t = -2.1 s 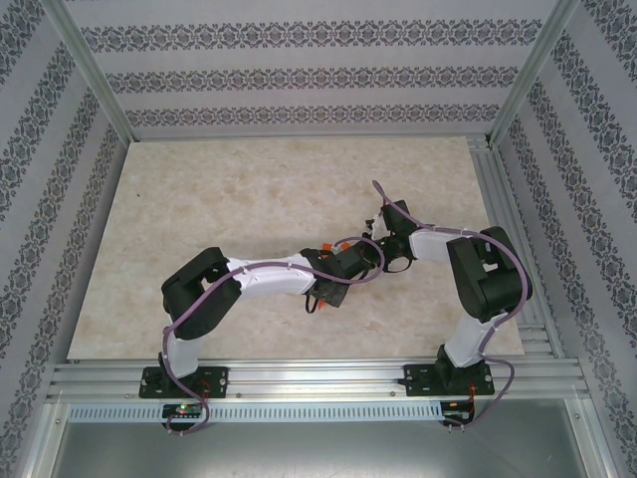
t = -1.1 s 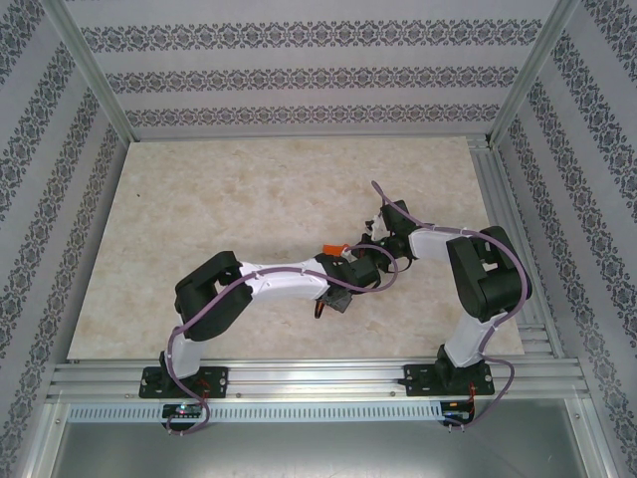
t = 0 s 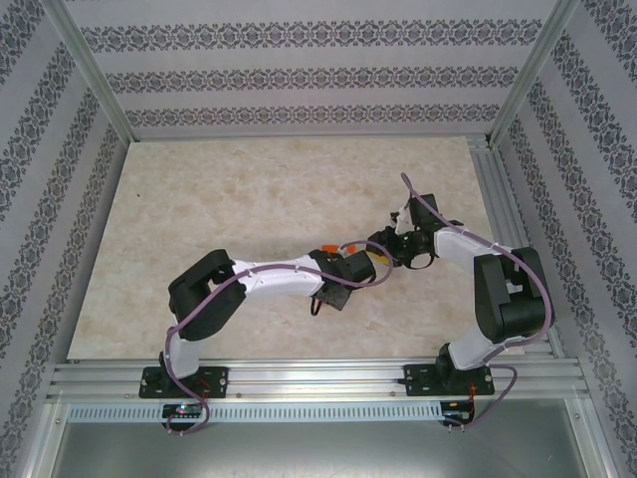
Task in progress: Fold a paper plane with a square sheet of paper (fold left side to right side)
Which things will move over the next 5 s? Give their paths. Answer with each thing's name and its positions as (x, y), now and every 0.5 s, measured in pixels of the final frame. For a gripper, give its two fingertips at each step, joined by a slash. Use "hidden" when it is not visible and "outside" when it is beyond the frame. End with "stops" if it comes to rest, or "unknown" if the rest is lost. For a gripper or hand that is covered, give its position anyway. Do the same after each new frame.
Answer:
robot's left gripper: (327, 291)/(328, 292) (325, 288)/(326, 289) (325, 291)/(326, 291) (327, 287)/(327, 287) (327, 287)/(328, 286) (324, 287)/(331, 285) (312, 268)/(320, 265) (319, 261)/(326, 258) (320, 262)/(321, 262) (317, 265)/(318, 265) (317, 267)/(317, 267)
robot's right gripper: (364, 251)/(372, 257) (359, 259)/(367, 266) (339, 265)/(348, 270) (331, 272)/(339, 277) (327, 270)/(334, 275) stops

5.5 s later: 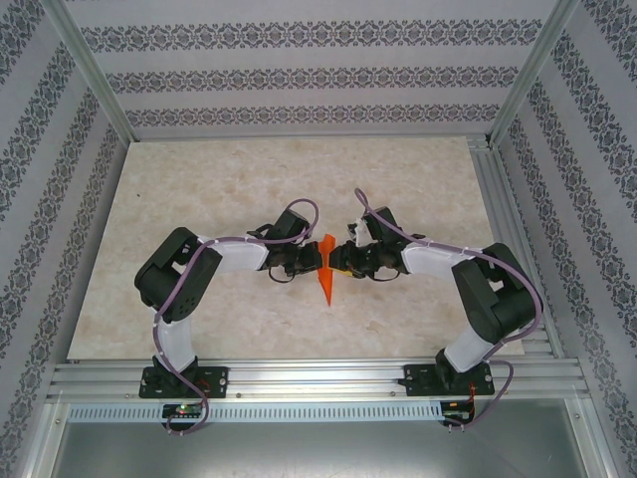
robot's left gripper: (319, 266)/(320, 266) (319, 266)/(320, 265) (319, 266)/(320, 266) (319, 265)/(320, 265) (319, 265)/(320, 265) (308, 261)/(312, 259) (304, 247)/(309, 245) (324, 261)/(326, 260) stops
robot's right gripper: (327, 266)/(334, 270) (320, 279)/(324, 282) (320, 283)/(323, 285) (320, 284)/(323, 286) (319, 285)/(322, 287) (321, 286)/(324, 288) (322, 286)/(324, 288) (321, 286)/(324, 288) (321, 286)/(324, 288) (324, 285)/(327, 287) (326, 292)/(329, 294)

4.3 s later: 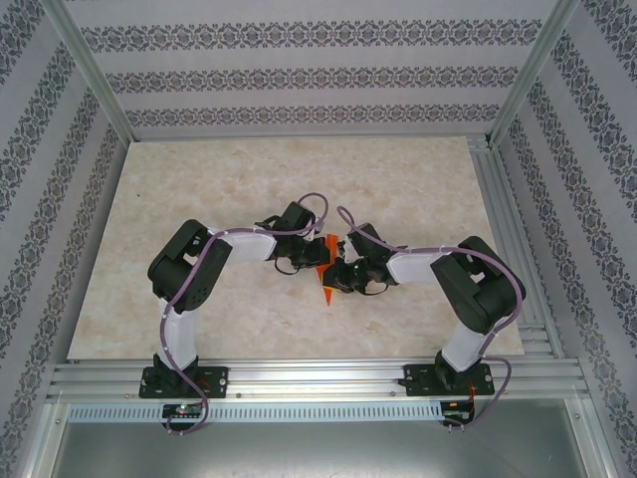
robot's right gripper: (322, 285)/(325, 287) (327, 289)/(329, 291) (323, 292)/(326, 294) (322, 294)/(325, 296) (321, 293)/(324, 294) (319, 291)/(322, 293) (317, 291)/(320, 293) (316, 296)/(320, 297) (325, 292)/(329, 294) (340, 243)/(342, 244) (327, 242)/(330, 244)

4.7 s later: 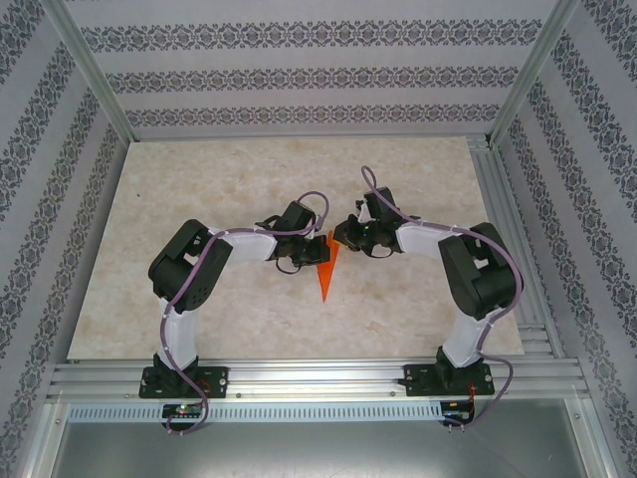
robot's left gripper: (327, 259)/(327, 259) (322, 260)/(325, 259) (312, 251)/(324, 249) (316, 262)/(320, 261) (319, 266)/(320, 266) (320, 266)/(321, 266) (321, 265)/(322, 265) stops
robot's right gripper: (332, 239)/(334, 240) (327, 243)/(330, 245) (327, 244)/(330, 245) (327, 243)/(330, 246) (330, 229)/(338, 235) (325, 234)/(337, 243) (320, 230)/(334, 240) stops

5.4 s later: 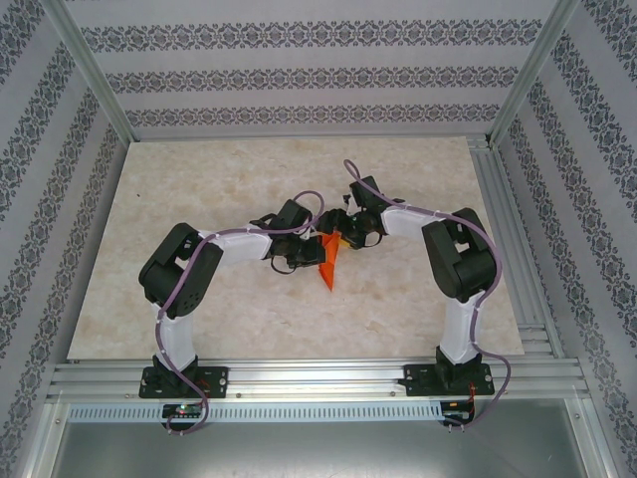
robot's left gripper: (323, 261)/(324, 261) (322, 264)/(323, 264) (323, 264)/(324, 264) (323, 264)/(324, 264) (320, 264)/(326, 262) (323, 268)/(330, 267) (328, 283)/(335, 282) (328, 286)/(333, 286) stops
robot's right gripper: (318, 231)/(336, 241) (337, 228)/(350, 236) (329, 247)/(335, 251) (328, 248)/(333, 251) (330, 250)/(335, 253) (330, 249)/(335, 252) (330, 249)/(335, 252) (329, 247)/(334, 250) (330, 239)/(335, 242) (336, 220)/(341, 223) (338, 237)/(338, 238)

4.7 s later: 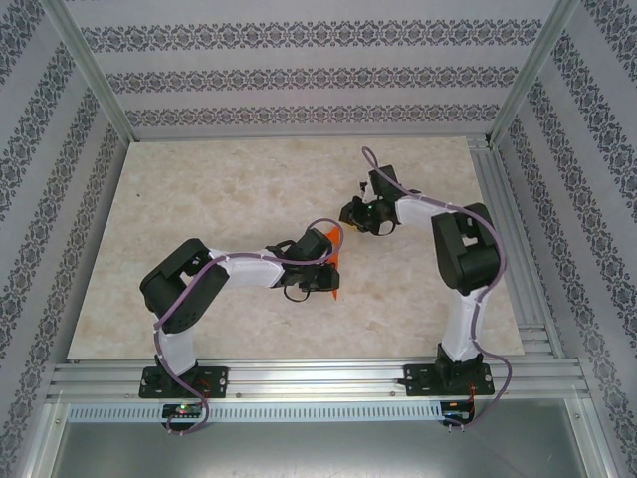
robot's left gripper: (332, 286)/(336, 286) (333, 286)/(336, 286) (333, 286)/(335, 286) (333, 286)/(335, 286) (333, 284)/(335, 284) (333, 283)/(335, 282) (333, 280)/(335, 280) (333, 279)/(335, 279) (332, 289)/(338, 288) (295, 237)/(312, 233) (227, 276)/(247, 265)
robot's right gripper: (340, 220)/(344, 223) (338, 252)/(338, 252) (332, 261)/(332, 261) (331, 259)/(331, 259) (329, 255)/(329, 255) (329, 249)/(329, 249) (327, 241)/(327, 241) (330, 226)/(330, 226) (347, 208)/(349, 209) (362, 226)/(371, 229) (302, 256)/(316, 253)

